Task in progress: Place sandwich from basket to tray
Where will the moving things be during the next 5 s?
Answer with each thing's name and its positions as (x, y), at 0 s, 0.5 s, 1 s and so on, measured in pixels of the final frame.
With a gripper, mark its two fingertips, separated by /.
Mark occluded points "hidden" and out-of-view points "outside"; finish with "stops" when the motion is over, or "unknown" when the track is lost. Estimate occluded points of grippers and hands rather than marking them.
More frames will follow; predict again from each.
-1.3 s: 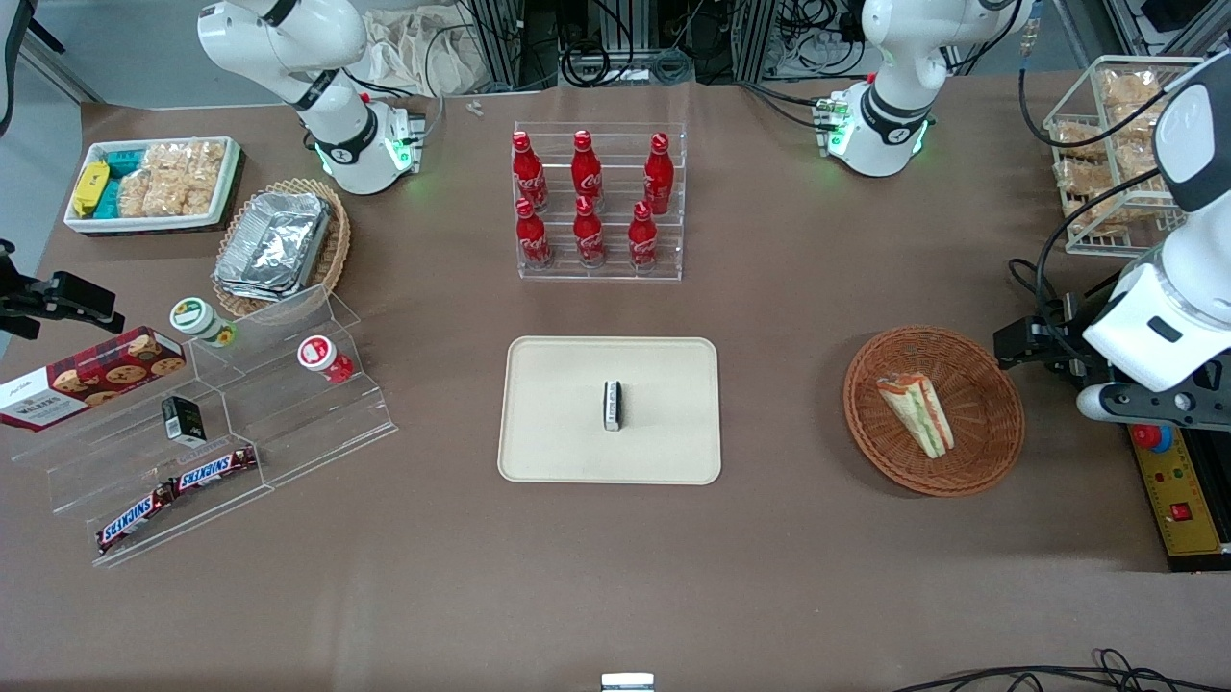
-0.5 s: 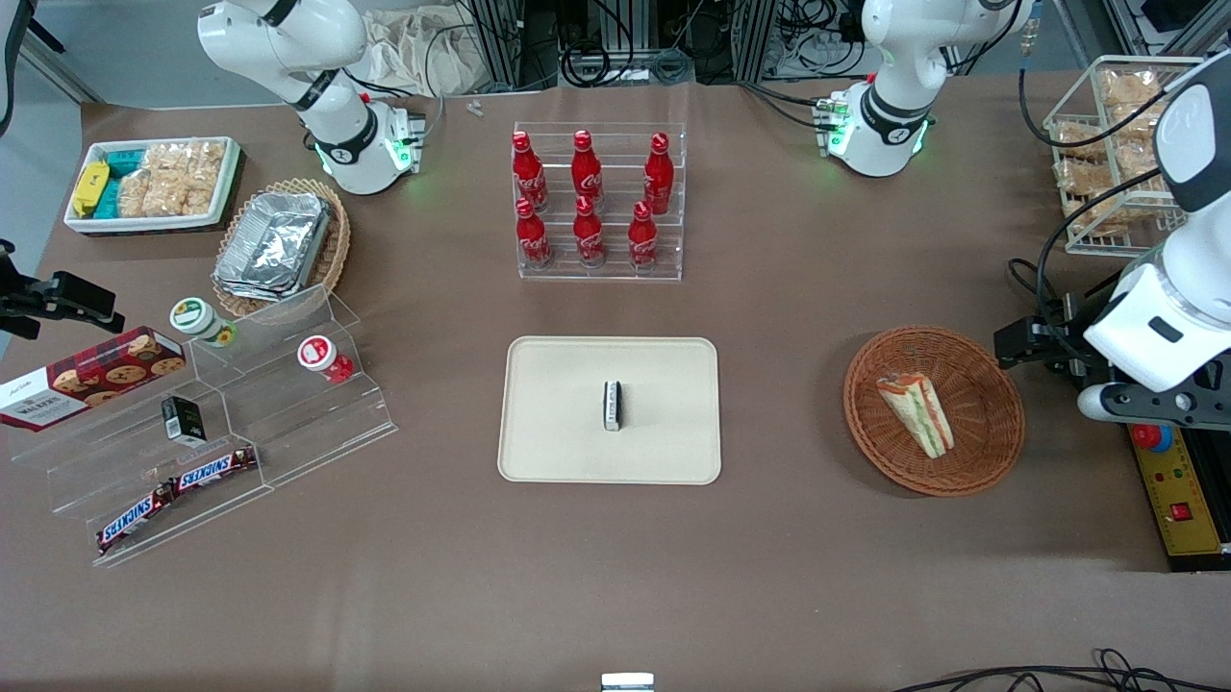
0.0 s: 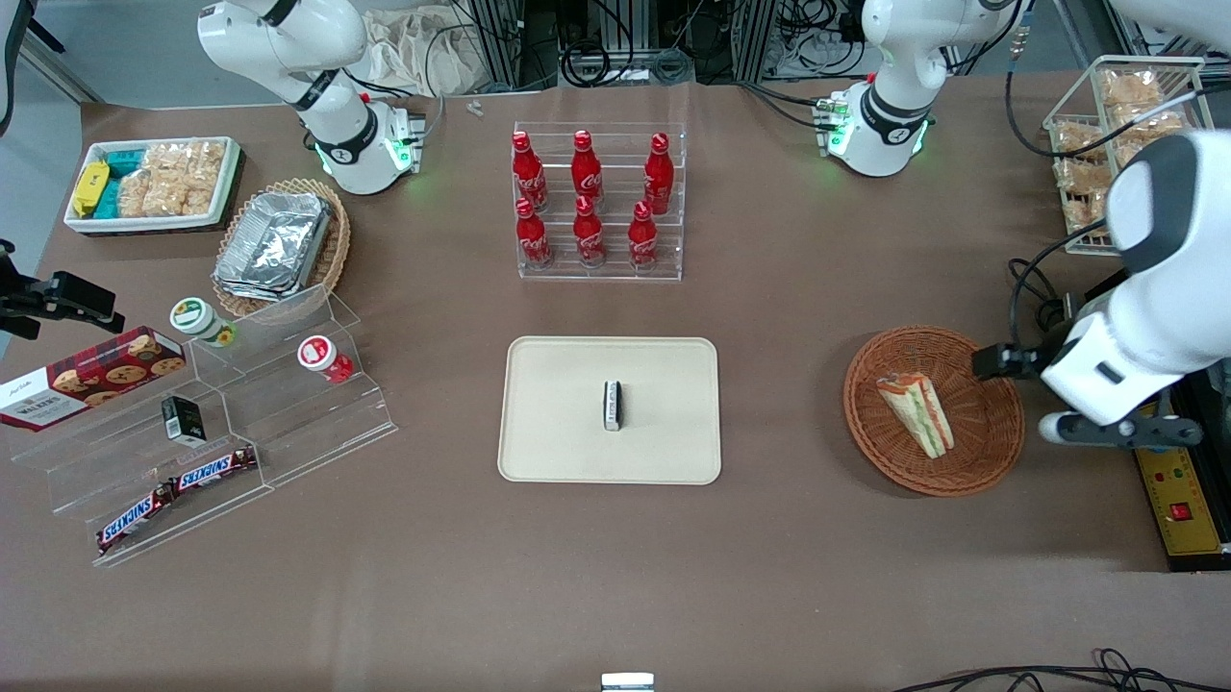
wrapped triangular sandwich: (917, 411) (917, 411) (917, 411) (918, 410) (921, 407) (926, 399) (931, 370) hidden hidden hidden hidden
gripper: (980, 386)/(1054, 388) (924, 414)/(984, 408) (910, 420)/(962, 407) (899, 428)/(948, 413) (903, 423)/(932, 414) (923, 408)/(934, 405) (927, 373)/(940, 370) (793, 352)/(804, 352) (718, 375)/(727, 377) (680, 395)/(688, 397) (673, 396)/(689, 400)

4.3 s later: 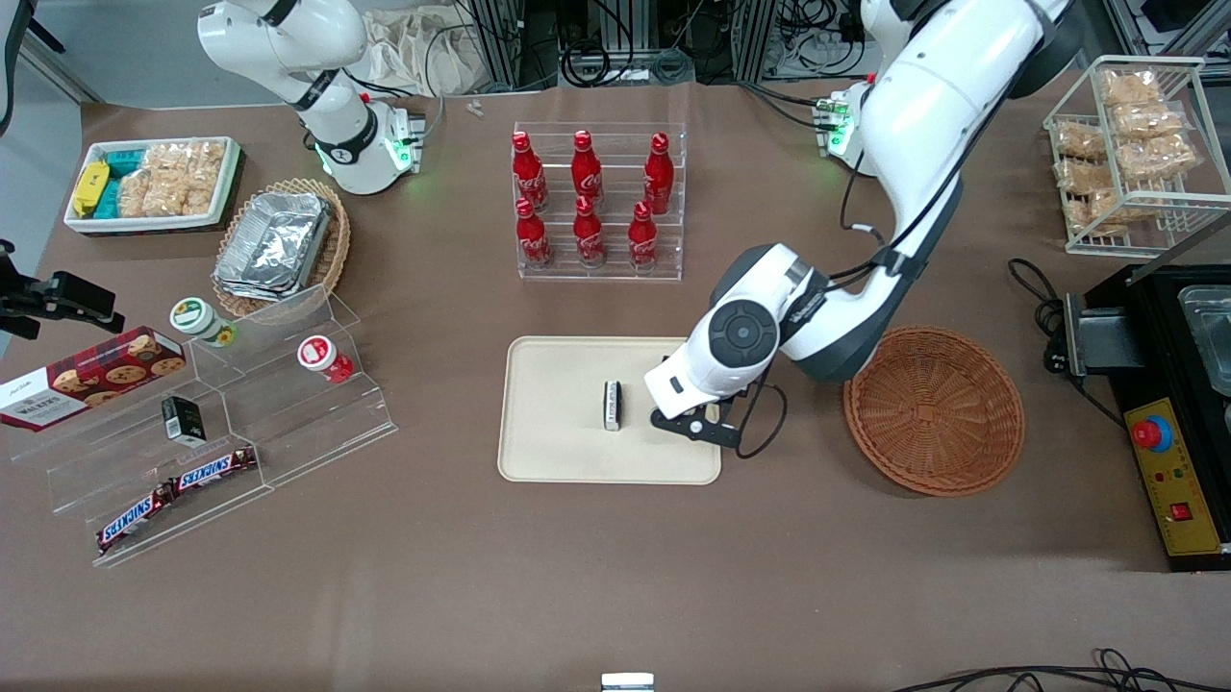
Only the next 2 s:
gripper: (690, 389)/(699, 392) (677, 397)/(685, 400) (664, 393)/(701, 403) (705, 400)/(761, 413) (842, 372)/(915, 388)

